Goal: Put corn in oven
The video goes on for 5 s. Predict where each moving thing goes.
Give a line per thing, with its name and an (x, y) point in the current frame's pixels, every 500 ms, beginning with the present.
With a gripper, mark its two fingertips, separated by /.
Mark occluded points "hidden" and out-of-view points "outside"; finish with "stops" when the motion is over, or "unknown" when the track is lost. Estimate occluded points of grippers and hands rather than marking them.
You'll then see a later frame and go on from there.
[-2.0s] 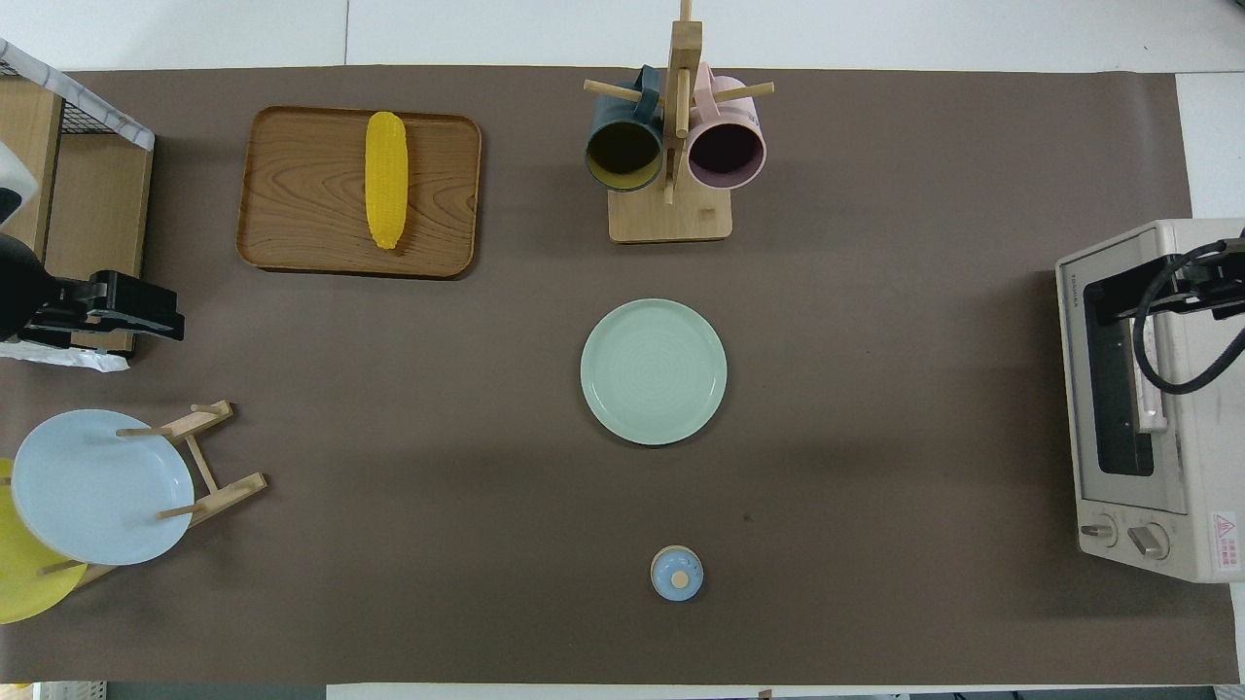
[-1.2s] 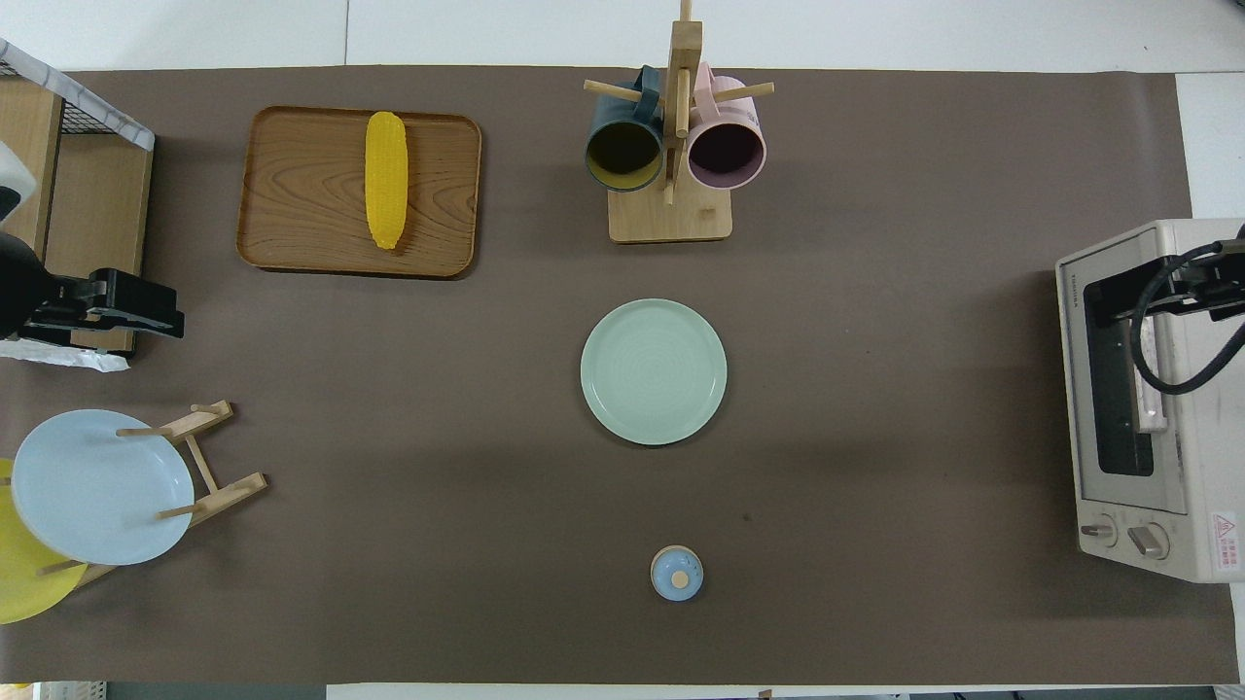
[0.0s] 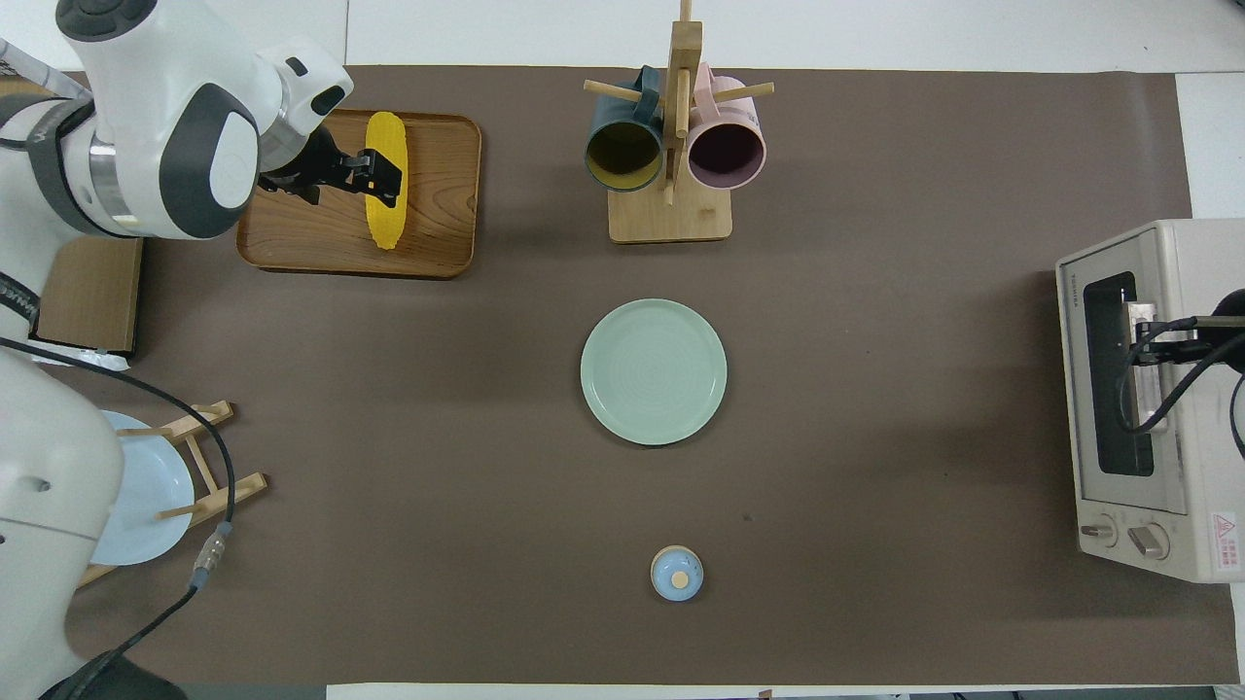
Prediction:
yellow corn cob: (387, 179) (387, 179) (387, 179) (393, 188) (516, 306) (630, 384) (653, 385) (650, 374) stops
oven door with glass window: (1122, 369) (1122, 369) (1120, 370) (1077, 372) (1032, 377) (1012, 381) stops
robot's left gripper: (389, 187)/(319, 185) (406, 167)/(341, 162) (407, 169)/(359, 165) (401, 162)/(361, 164) (530, 284)/(483, 289) (660, 363)/(618, 367) (672, 368)/(632, 371) (673, 364)/(603, 369) (483, 298)/(399, 304) (236, 279)/(135, 287) (192, 350)/(83, 360)
robot's right gripper: (1141, 354)/(1140, 354) (1155, 362)/(1154, 362) (1152, 363)/(1151, 363) (1070, 361)/(1069, 361) (971, 354)/(970, 354) (932, 357)/(931, 357) (924, 347)/(924, 347) (870, 333)/(869, 333) (759, 338)/(726, 335) (572, 367)/(544, 361) (582, 377)/(553, 371)

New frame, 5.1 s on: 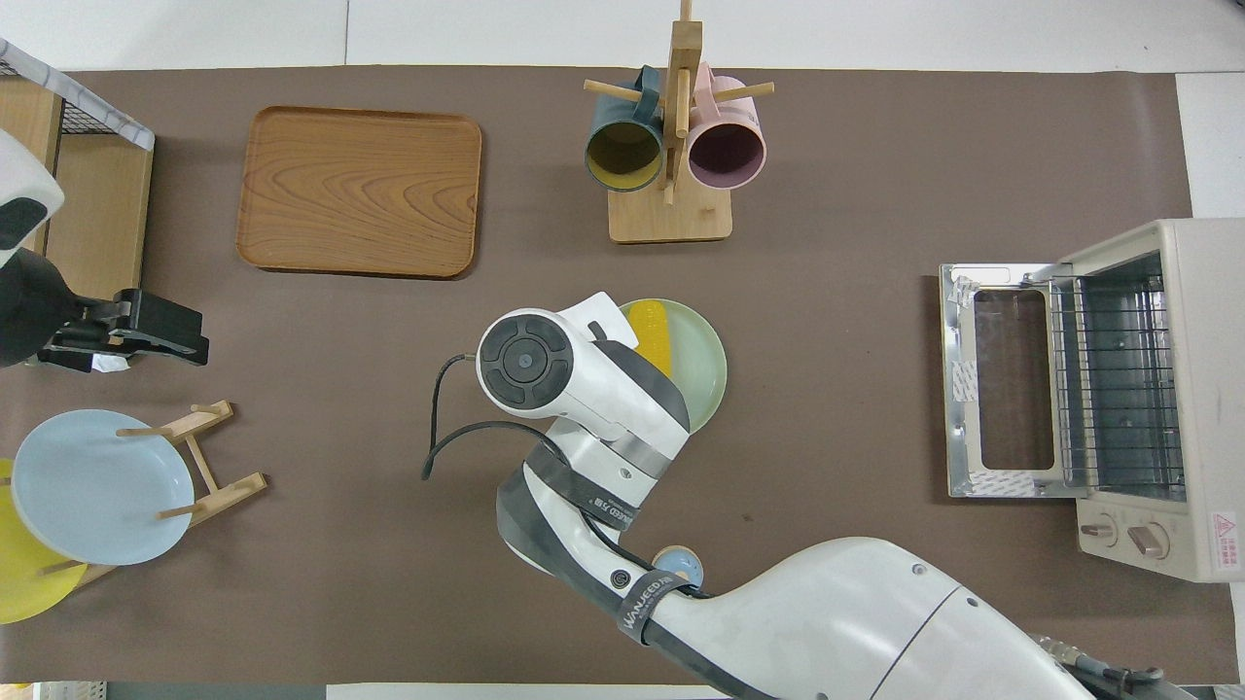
yellow corn cob: (650, 371) (652, 374) (679, 378) (784, 338) (980, 306) (1146, 352) hidden hidden hidden hidden (1122, 350)
pale green plate: (654, 371) (654, 374) (668, 377) (766, 337) (922, 299) hidden hidden hidden hidden (1138, 360) (1138, 360)
robot's left gripper: (191, 349)/(83, 359) (200, 319)/(95, 331) (201, 306)/(98, 318) (204, 306)/(102, 318) (193, 307)/(90, 314) stops
robot's right gripper: (585, 378)/(553, 372) (598, 378)/(565, 374) (597, 380)/(593, 380) (696, 330)/(694, 330) (902, 307)/(899, 308) (1028, 343)/(1026, 344) (1051, 356)/(1048, 356) (1041, 365)/(1025, 366) (1003, 348)/(984, 350) (928, 362)/(927, 362) (916, 364)/(915, 364)

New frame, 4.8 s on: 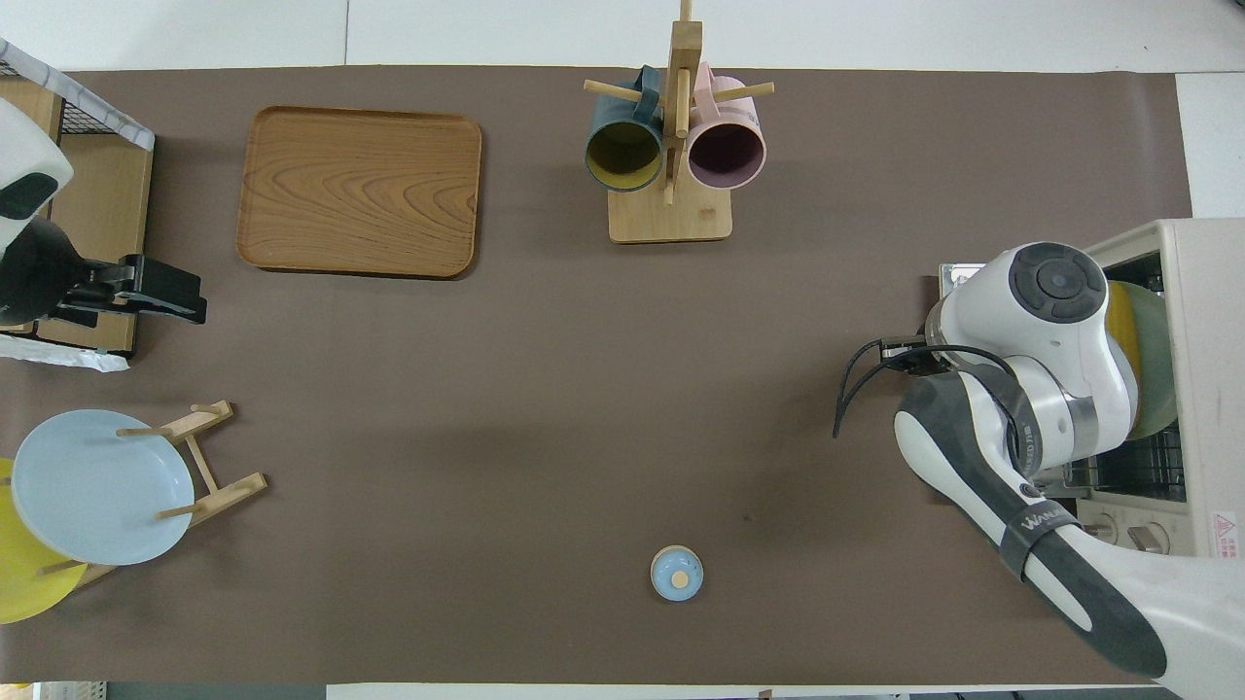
pale green plate: (1138, 360) (1138, 360) hidden hidden (1173, 360) stops
oven door with glass window: (1010, 381) (1010, 381) hidden (1122, 369) stops
robot's right gripper: (913, 364)/(913, 364) (934, 375)/(933, 375) (995, 366)/(994, 367) (1160, 357)/(1159, 358) (1196, 328)/(1178, 329) (1225, 325)/(1161, 330) outside/(1140, 328) (1237, 316)/(1123, 328) outside/(1138, 335) outside/(1130, 340) outside/(1151, 337)

